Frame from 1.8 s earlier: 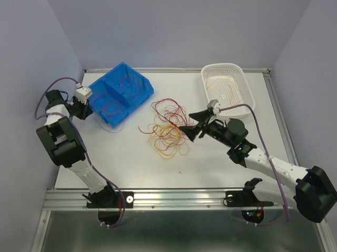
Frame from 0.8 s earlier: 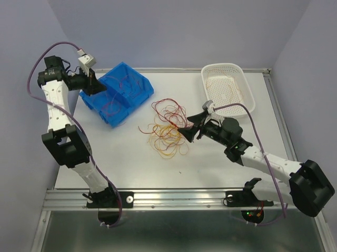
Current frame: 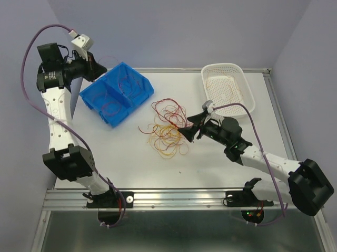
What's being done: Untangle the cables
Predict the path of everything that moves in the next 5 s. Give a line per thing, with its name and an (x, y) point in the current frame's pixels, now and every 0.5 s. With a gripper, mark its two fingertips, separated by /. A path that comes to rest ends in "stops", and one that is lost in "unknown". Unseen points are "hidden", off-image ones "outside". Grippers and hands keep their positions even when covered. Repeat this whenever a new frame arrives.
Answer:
thin red wire: (115, 82) (115, 71) (114, 85) (110, 92) (110, 95) (112, 96) (112, 97) (112, 97) hidden (112, 97) (112, 97)
robot's left gripper: (107, 69)/(107, 69) (96, 45)/(96, 45) (103, 68)/(103, 68) (94, 85)/(94, 85) (95, 92)/(95, 92) (97, 99)/(101, 101) (89, 82)/(99, 87) (98, 80)/(114, 90) (115, 80)/(130, 91) (130, 94)/(142, 105) (130, 94)/(143, 105)
robot's right gripper: (177, 128)/(186, 118) (177, 129)/(185, 119) (177, 129)/(185, 119) (176, 130)/(184, 120) (175, 129)/(183, 119) (169, 125)/(178, 119) (170, 114)/(180, 110) (178, 105)/(187, 102) (183, 108)/(191, 104) (184, 109)/(192, 105) (179, 113)/(187, 108)

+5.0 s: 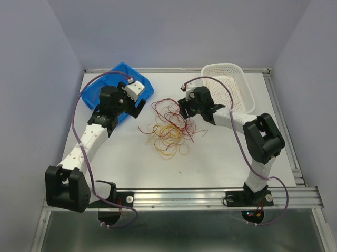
thick red cable: (170, 114) (170, 114) (170, 114) (170, 114) (171, 115) (172, 115) (168, 109) (166, 106) (165, 106) (164, 102) (160, 80)
red and white twisted wire: (179, 120) (179, 120) (179, 115) (177, 102) (173, 86) (168, 70) (162, 60) (157, 52) (153, 46) (150, 39) (133, 20)
thin red wire: (172, 115) (172, 115) (172, 115) (172, 114) (173, 112) (174, 111) (168, 101) (164, 96) (163, 95) (162, 90) (152, 65)
robot's left gripper: (130, 94)/(143, 105) (130, 94)/(143, 105) (130, 95)/(143, 105) (140, 90)/(152, 104) (152, 77)/(161, 94) (169, 81)/(174, 95) (165, 72)/(165, 72) (155, 60)/(155, 60) (155, 59)/(155, 59) (155, 56)/(155, 56) (120, 7)/(120, 7)
robot's right gripper: (179, 113)/(187, 108) (181, 113)/(182, 112) (179, 107)/(179, 107) (175, 70)/(175, 70) (174, 48)/(174, 48) (173, 48)/(173, 48) (181, 62)/(187, 58) (169, 102)/(176, 92) (165, 111)/(167, 98) (153, 104)/(154, 99) (149, 72)/(149, 72)

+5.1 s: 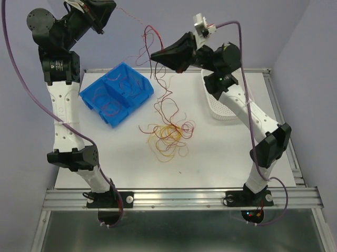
thick red cable: (160, 75) (166, 71) (166, 85) (167, 84) (167, 83) (158, 73) (150, 65) (149, 65) (147, 65) (143, 65) (126, 75)
red and white twisted wire: (129, 16) (140, 30) (147, 54) (163, 85) (169, 102) (166, 110) (160, 111) (160, 112) (160, 112) (158, 116) (189, 126)
thick red cable: (166, 131) (167, 132) (167, 132) (167, 132) (166, 132) (166, 132) (166, 132) (166, 132) (166, 132) (165, 133) (168, 146)
thin red wire: (150, 59) (161, 61) (162, 77) (163, 73) (169, 73) (154, 71) (143, 67) (143, 69) (143, 70) (140, 68) (117, 59)
robot's left gripper: (115, 2)/(115, 2) (145, 47)/(145, 47) (162, 75)/(163, 91) (165, 64)/(168, 80) (166, 61)/(172, 77) (167, 67)/(167, 67) (150, 55)/(150, 55) (144, 55)/(144, 55) (145, 57)/(145, 57) (138, 54)/(138, 54) (113, 55)/(113, 55)
robot's right gripper: (150, 55)/(150, 55) (156, 32)/(156, 32) (151, 50)/(151, 50) (152, 50)/(152, 50) (152, 52)/(152, 52) (156, 75)/(157, 62) (169, 106)/(175, 97) (151, 112)/(157, 106) (145, 106)/(150, 100) (148, 114)/(148, 114) (189, 127)/(189, 127)

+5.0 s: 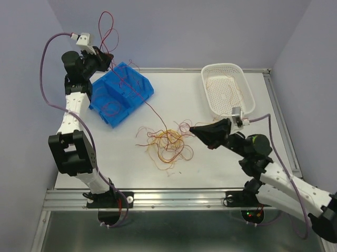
thick red cable: (126, 75) (124, 71) (122, 67) (120, 58) (123, 52) (123, 38) (121, 41) (121, 47) (121, 61) (125, 63) (133, 76)
red and white twisted wire: (189, 126) (191, 109) (193, 92) (191, 116) (192, 121) stops
yellow wire bundle: (167, 145) (175, 149) (183, 152) stops
thick red cable: (168, 146) (179, 146) (190, 145) stops
thin red wire: (117, 59) (119, 60) (121, 60) (118, 46) (118, 30) (111, 25) (112, 31) (117, 40) (121, 67) (126, 68) (135, 77)
robot's left gripper: (113, 55)/(113, 55) (114, 53)/(114, 53) (116, 52)/(116, 52) (121, 39)/(121, 39) (115, 1)/(115, 1) outside outside (118, 11)/(118, 11) (122, 55)/(122, 55) (120, 62)/(120, 62) (132, 78)/(132, 78)
robot's right gripper: (189, 127)/(189, 127) (211, 67)/(211, 67) (189, 67)/(189, 67) (172, 116)/(185, 109) (164, 106)/(177, 99) (164, 100)/(176, 93) (163, 102)/(174, 96) (166, 103)/(177, 97) (170, 106)/(181, 99) (170, 107)/(180, 101) (169, 108)/(180, 102)

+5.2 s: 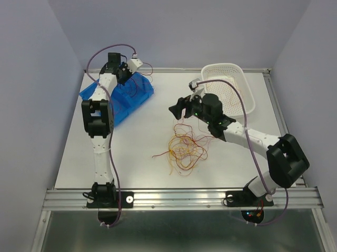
blue divided bin: (117, 94) (116, 95) (116, 96) (116, 96) (115, 97) (112, 102) stops
thin red wire: (112, 97) (112, 97) (111, 98) (111, 98) (111, 99) (108, 104) stops
thick red cable: (136, 81) (135, 83) (134, 84) (134, 85) (135, 87) (134, 93) (131, 93) (131, 95) stops
thin red wire: (139, 80) (140, 84) (139, 84) (140, 85) (141, 89) (142, 99) (137, 95) (138, 98) stops
robot's left gripper: (126, 80)/(126, 80) (123, 88)/(126, 91) (120, 73)/(124, 79) (122, 80)/(123, 81) (126, 88)/(126, 88) (129, 103)/(129, 103) (125, 86)/(126, 87) (123, 86)/(126, 90) (130, 78)/(133, 84) (142, 80)/(144, 85) (149, 83)/(151, 89)
robot's right gripper: (169, 108)/(179, 102) (166, 114)/(176, 108) (163, 108)/(172, 103) (156, 73)/(163, 74) (150, 71)/(155, 74) (146, 80)/(151, 82) (148, 89)/(153, 90) (143, 85)/(146, 86) (152, 91)/(158, 92) (169, 88)/(177, 87) (177, 92)/(185, 92)

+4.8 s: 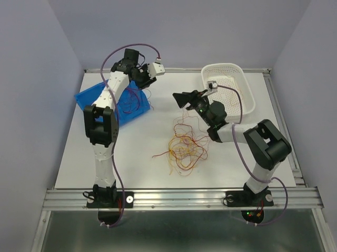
red and white twisted wire: (192, 121) (192, 121) (192, 121) (192, 121) (192, 121) (192, 121) (192, 121) (192, 121) (192, 121) (192, 119) (174, 80)
thin red wire: (138, 98) (138, 98) (138, 97) (138, 94) (124, 93) (127, 100) stops
robot's left gripper: (147, 81)/(149, 87) (146, 87)/(148, 92) (145, 89)/(145, 90) (144, 86)/(144, 86) (122, 77)/(122, 77) (127, 95)/(127, 95) (123, 86)/(126, 90) (118, 78)/(124, 85) (144, 92)/(150, 100) (143, 94)/(150, 103) (147, 96)/(154, 106)
robot's right gripper: (174, 93)/(183, 92) (179, 95)/(188, 95) (181, 95)/(190, 94) (183, 96)/(191, 96) (183, 96)/(191, 96) (183, 98)/(191, 98) (183, 101)/(191, 101) (184, 110)/(194, 110) (191, 117)/(202, 116) (195, 117)/(195, 117) (182, 74)/(182, 74)

